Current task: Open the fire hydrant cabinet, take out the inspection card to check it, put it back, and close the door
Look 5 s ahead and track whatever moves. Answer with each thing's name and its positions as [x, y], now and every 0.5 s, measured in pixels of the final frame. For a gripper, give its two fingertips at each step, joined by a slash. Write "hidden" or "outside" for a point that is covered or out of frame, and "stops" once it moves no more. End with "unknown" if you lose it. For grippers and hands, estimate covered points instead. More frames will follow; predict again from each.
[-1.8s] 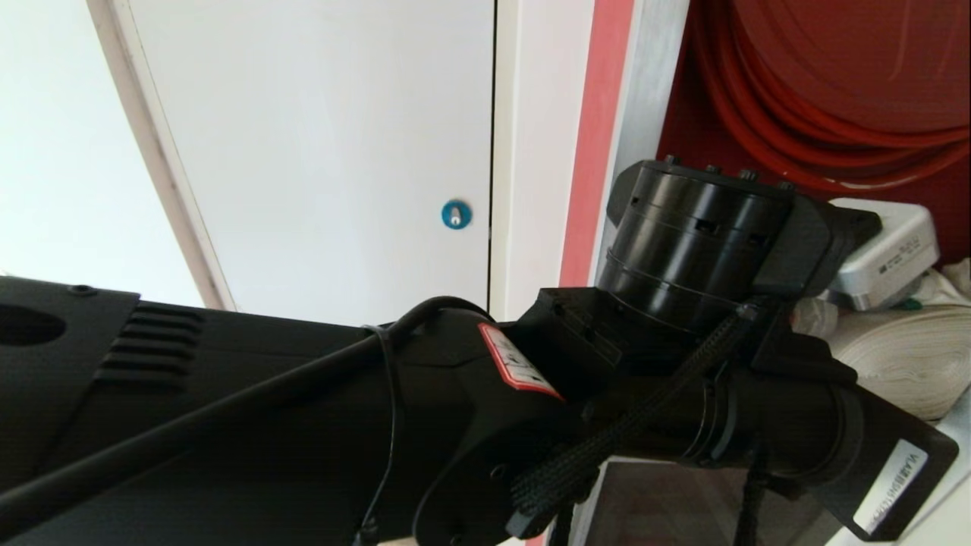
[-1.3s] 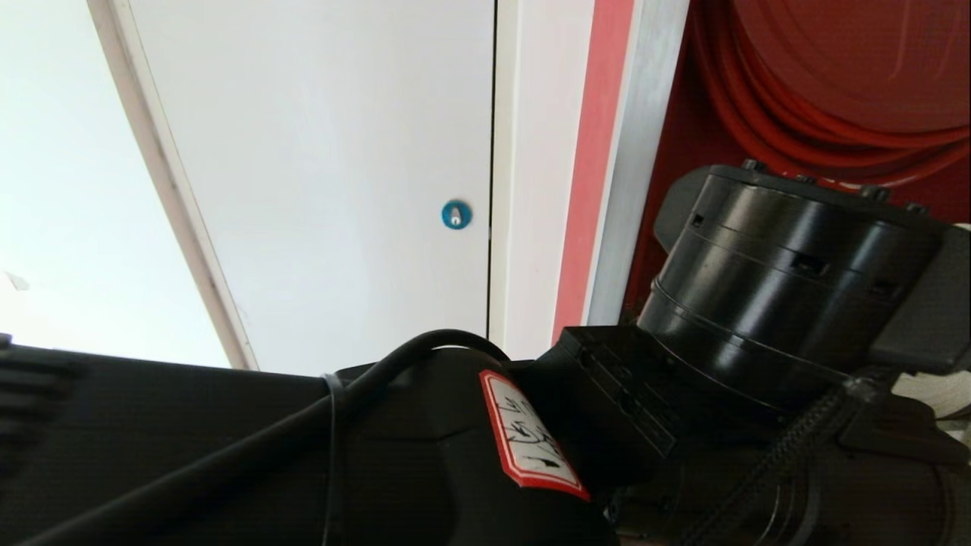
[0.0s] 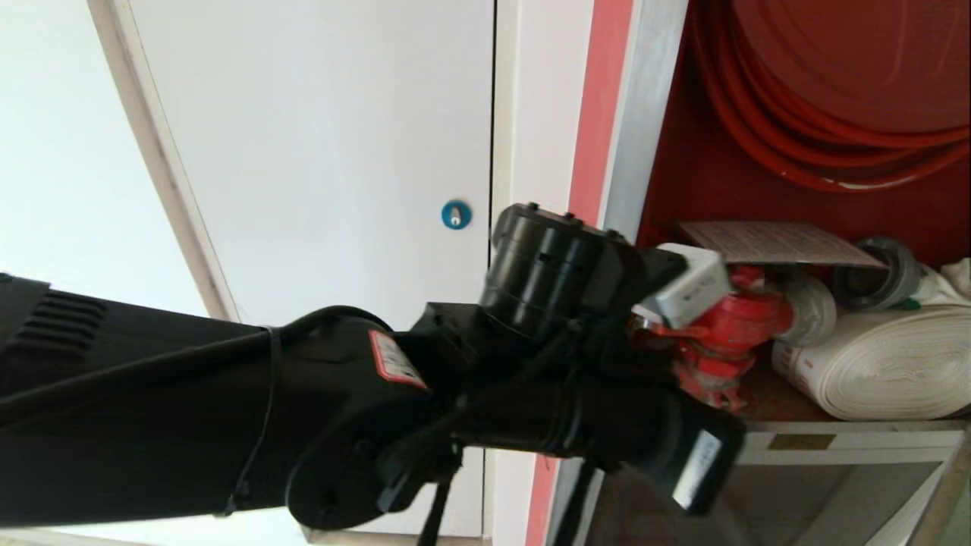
robot's left gripper: [760, 404]/[765, 407] [511, 330]/[514, 331] [280, 265]/[283, 266] [83, 306]/[86, 307] [30, 479]/[34, 481] outside outside outside outside stops

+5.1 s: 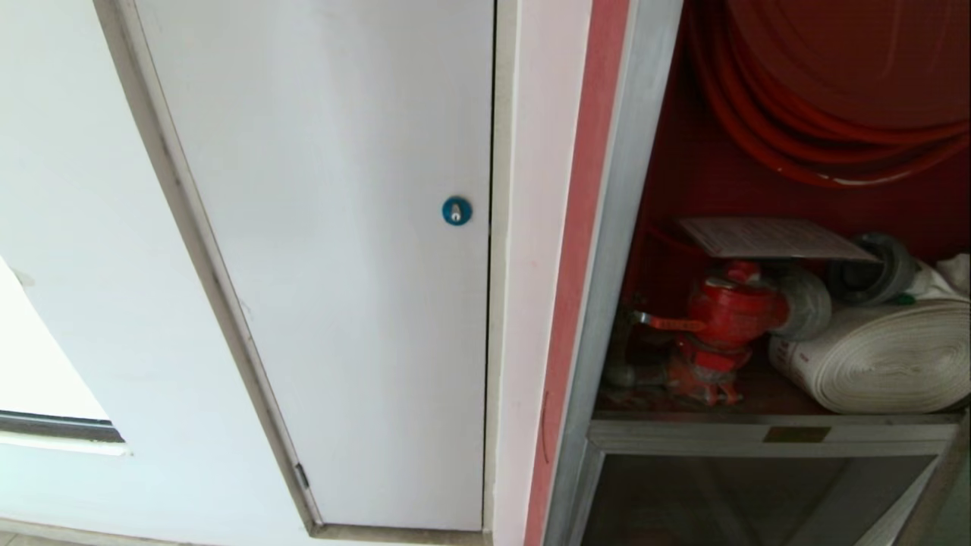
metal-framed glass cabinet door: [948, 494] [902, 384] [856, 274] [823, 199] [817, 196] [811, 193] stops

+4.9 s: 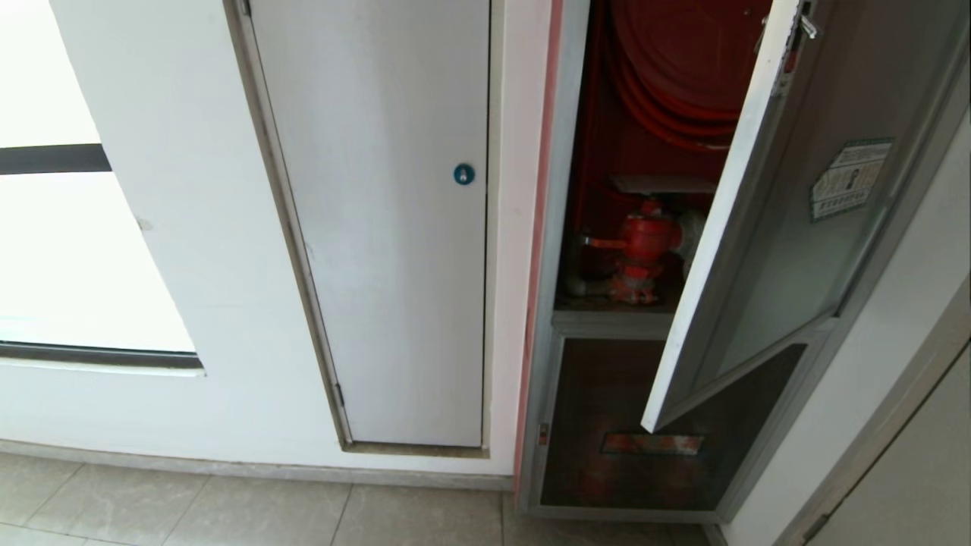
robot's right gripper: outside outside outside outside [843, 271]/[843, 271] [721, 205]/[723, 205] [683, 174]/[685, 174] [684, 146]/[686, 146] [690, 127]/[693, 127] [716, 105]/[718, 105] [734, 89]/[736, 89]

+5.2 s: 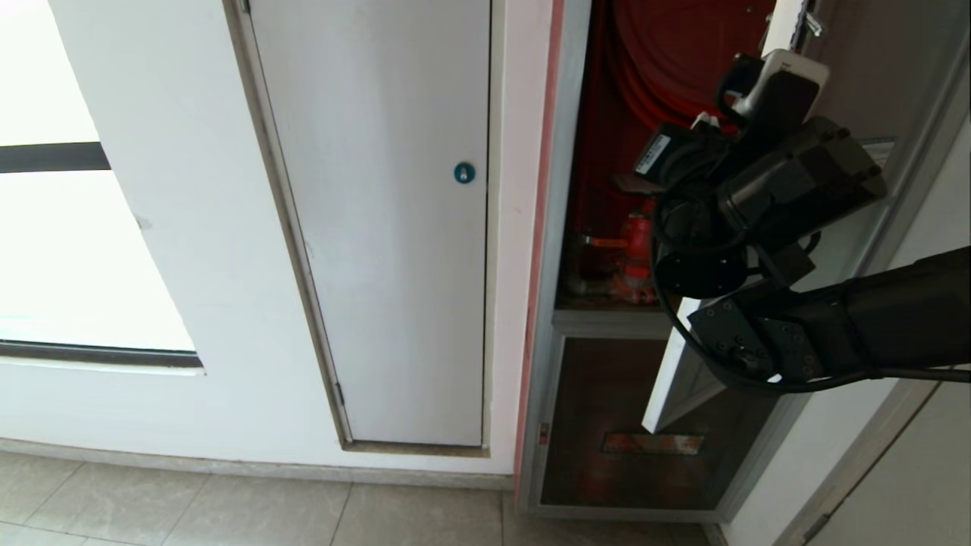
metal-framed glass cabinet door: [807, 191] [811, 193] [828, 218] [845, 245] [862, 269] [880, 281] [898, 294] [909, 297] [914, 289] [919, 281] [921, 275]
robot's right gripper: [742, 85]/[743, 86] [763, 79]/[765, 79] [798, 74]/[800, 75] [865, 69]/[868, 70] [953, 62]/[956, 63] outside outside outside outside outside outside

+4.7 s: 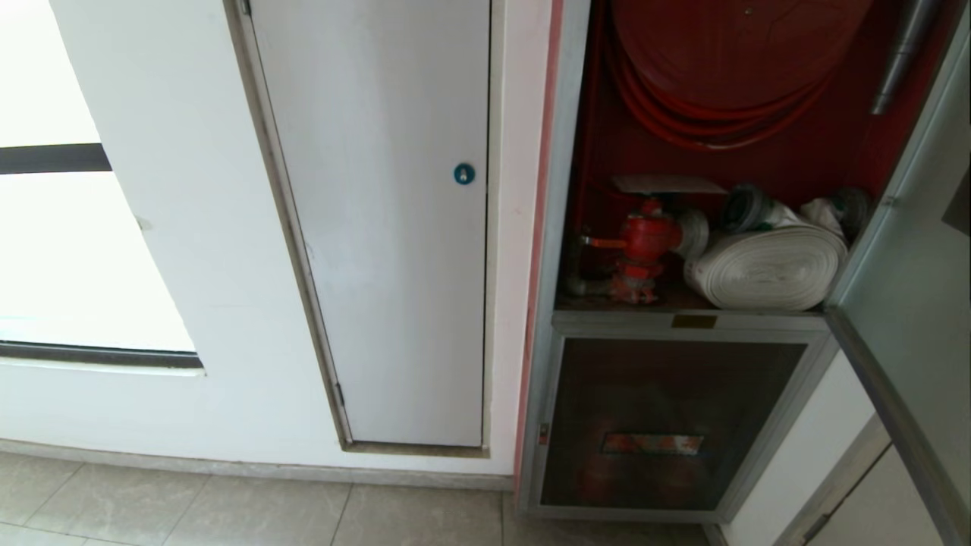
metal-framed glass cabinet door: [921, 278] [921, 273] [922, 268] [922, 262] stops

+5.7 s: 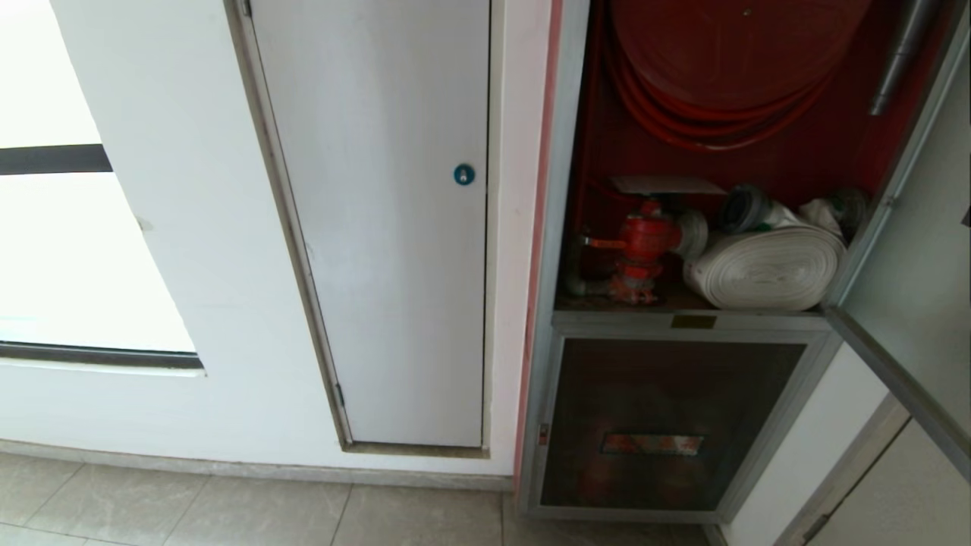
metal-framed glass cabinet door: [922, 258] [922, 258] [922, 258] [923, 260] [929, 286] [943, 345] [957, 385] hidden hidden hidden hidden

